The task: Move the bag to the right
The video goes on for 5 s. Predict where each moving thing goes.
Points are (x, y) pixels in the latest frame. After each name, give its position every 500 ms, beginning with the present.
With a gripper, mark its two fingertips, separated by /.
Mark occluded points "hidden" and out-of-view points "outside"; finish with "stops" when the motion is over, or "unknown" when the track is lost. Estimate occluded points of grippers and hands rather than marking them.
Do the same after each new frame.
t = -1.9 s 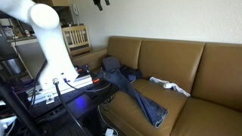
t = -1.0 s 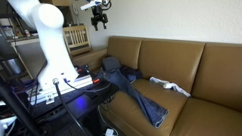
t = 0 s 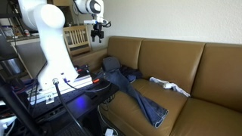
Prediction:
gripper: (101, 43)/(94, 41) (95, 47)/(91, 44) (96, 49)/(92, 46) (99, 53)/(97, 49) (102, 52)/(99, 49) (102, 53)/(99, 50) (104, 58)/(102, 54) (106, 58)/(105, 54) (108, 58)/(106, 54) (107, 58)/(106, 54) (107, 58)/(106, 57)

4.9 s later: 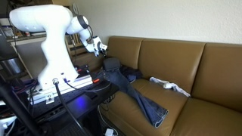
gripper: (107, 58)/(106, 56) (107, 58)/(107, 58) (113, 54)/(113, 54) (114, 48)/(114, 47) (111, 52)/(112, 48) (104, 57)/(104, 53) (104, 61)/(104, 57) (105, 58)/(104, 55) (108, 57)/(106, 54) (108, 58)/(106, 55) (106, 58)/(104, 55)

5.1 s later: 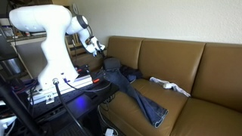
gripper: (106, 58)/(104, 55) (106, 59)/(104, 56) (106, 59)/(104, 56) (106, 59)/(104, 56) (106, 60)/(104, 57) (106, 60)/(106, 59) (106, 60)/(106, 60) (108, 55)/(108, 55) (109, 50)/(109, 48) (108, 56)/(107, 53) (107, 59)/(106, 55)

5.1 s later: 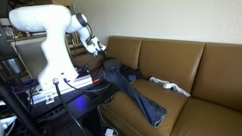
dark gray zippered bag: (112, 65) (112, 65) (112, 65) (113, 65) (116, 65) (123, 65) (125, 66) (123, 66) stops
gripper: (107, 59)/(106, 56) (102, 60)/(102, 56) (101, 61)/(102, 57) (102, 64)/(104, 60) (106, 64)/(106, 61) (116, 60)/(116, 57) (119, 58)/(121, 55) (118, 53)/(121, 47) (118, 51)/(121, 45) (122, 57)/(124, 51) (124, 57)/(126, 51)

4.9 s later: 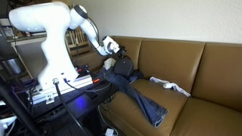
dark gray zippered bag: (124, 67) (123, 67) (123, 66) (125, 64) (127, 64) stops
gripper: (124, 57)/(126, 51) (125, 58)/(126, 52) (127, 54)/(128, 51) (130, 53)/(130, 52) (138, 47)/(138, 47) (145, 38)/(146, 37) (139, 31)/(141, 25) (125, 30)/(130, 24) (125, 32)/(129, 26) (125, 42)/(131, 38) (124, 52)/(130, 48)

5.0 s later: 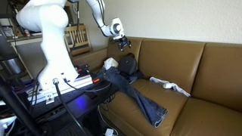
dark gray zippered bag: (128, 64) (128, 64) (128, 65) (128, 64) (130, 63) (135, 57) (140, 50) (160, 45) (166, 47) (181, 63) (183, 77)
gripper: (124, 52)/(130, 48) (128, 54)/(133, 50) (132, 55)/(136, 50) (133, 55)/(137, 50) (136, 54)/(138, 53) (141, 53)/(142, 53) (151, 41)/(151, 41) (172, 31)/(172, 31) (179, 31)/(179, 31) (190, 46)/(190, 46) (193, 62)/(193, 62)

